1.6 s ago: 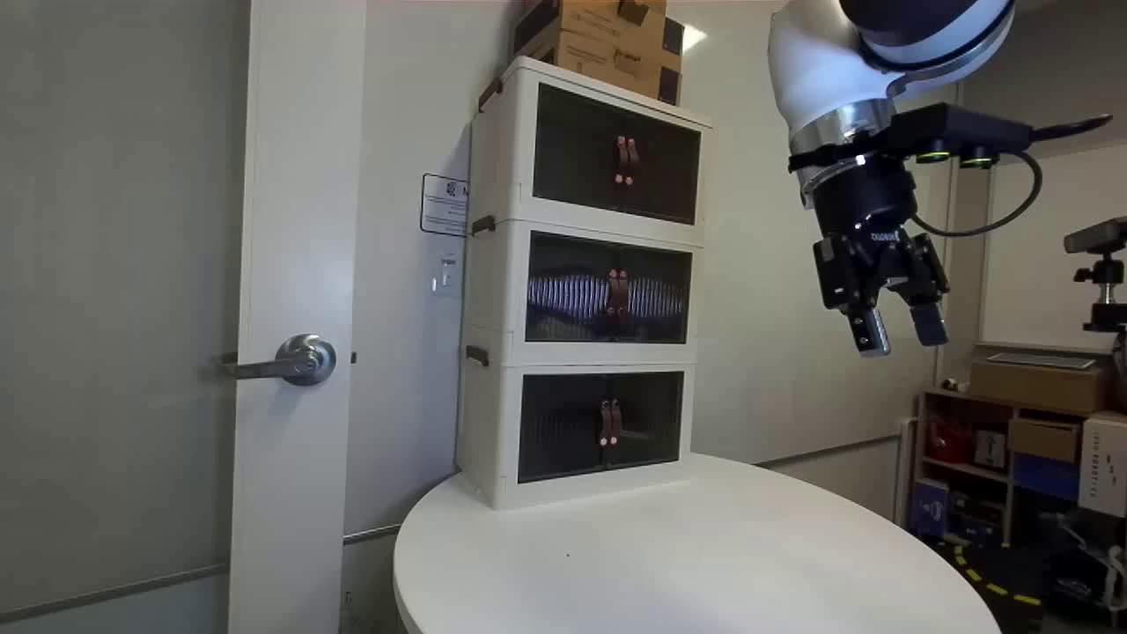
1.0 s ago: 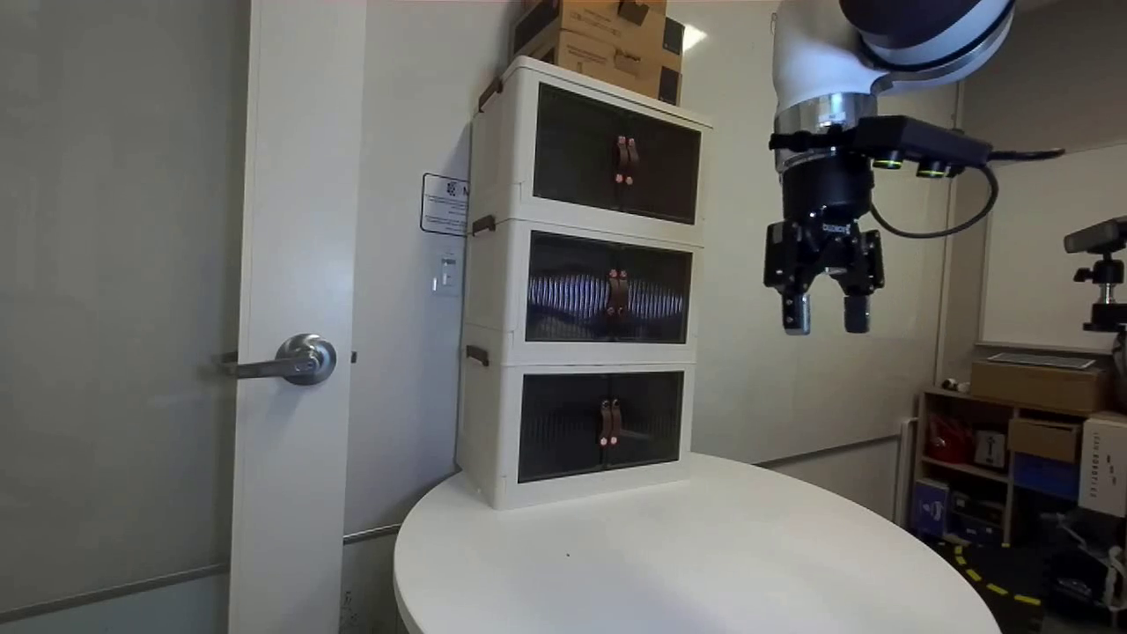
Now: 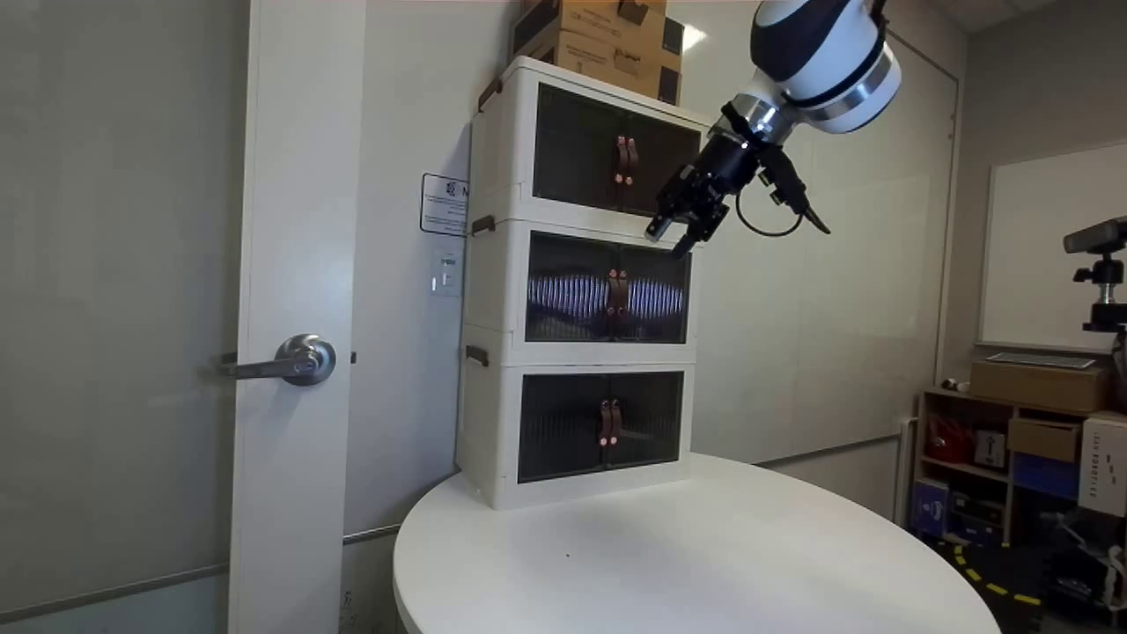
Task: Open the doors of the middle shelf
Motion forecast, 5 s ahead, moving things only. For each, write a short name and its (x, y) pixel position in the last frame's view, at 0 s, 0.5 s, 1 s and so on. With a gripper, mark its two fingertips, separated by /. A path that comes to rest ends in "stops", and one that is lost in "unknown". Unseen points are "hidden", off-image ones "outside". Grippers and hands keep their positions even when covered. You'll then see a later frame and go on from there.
gripper: (674, 258)/(649, 242) (652, 258)/(642, 237) (669, 295)/(656, 278) (666, 292)/(653, 276) (665, 282)/(648, 267) (646, 277)/(636, 262) (647, 291)/(635, 279) (637, 296)/(624, 287) (623, 296)/(610, 286) stops

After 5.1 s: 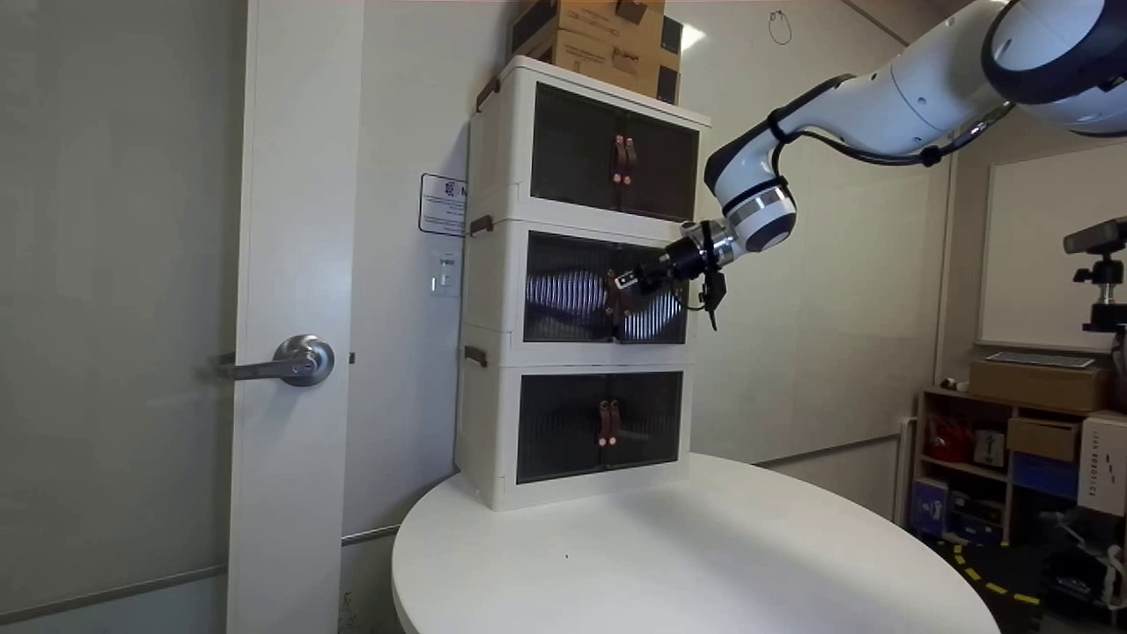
dark translucent cabinet door with brown handle: (653, 294) (661, 294) (669, 294) (697, 297) stops
gripper: (620, 300)/(617, 289) (628, 302)/(628, 292) (658, 296)/(659, 286) (714, 295)/(704, 287) (757, 275)/(731, 273) (811, 266)/(776, 267) (806, 212)/(776, 222) (766, 155)/(745, 161) (695, 111)/(668, 117) (622, 188)/(583, 207) (606, 252)/(562, 267)

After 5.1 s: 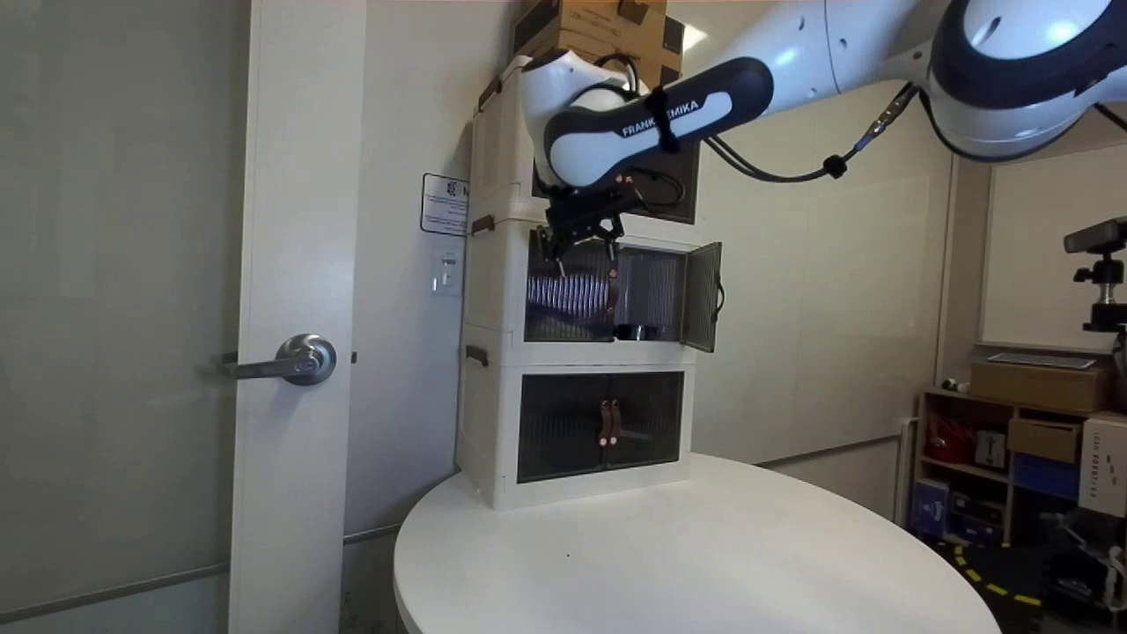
gripper: (609, 257)/(565, 272) (633, 275)/(592, 291) (653, 276)/(614, 292) (655, 276)/(616, 292) (663, 277)/(623, 294) (678, 284)/(635, 299) (678, 281)/(632, 292) (666, 277)/(619, 284) (659, 267)/(617, 271) (654, 228)/(620, 225) (707, 188)/(689, 169)

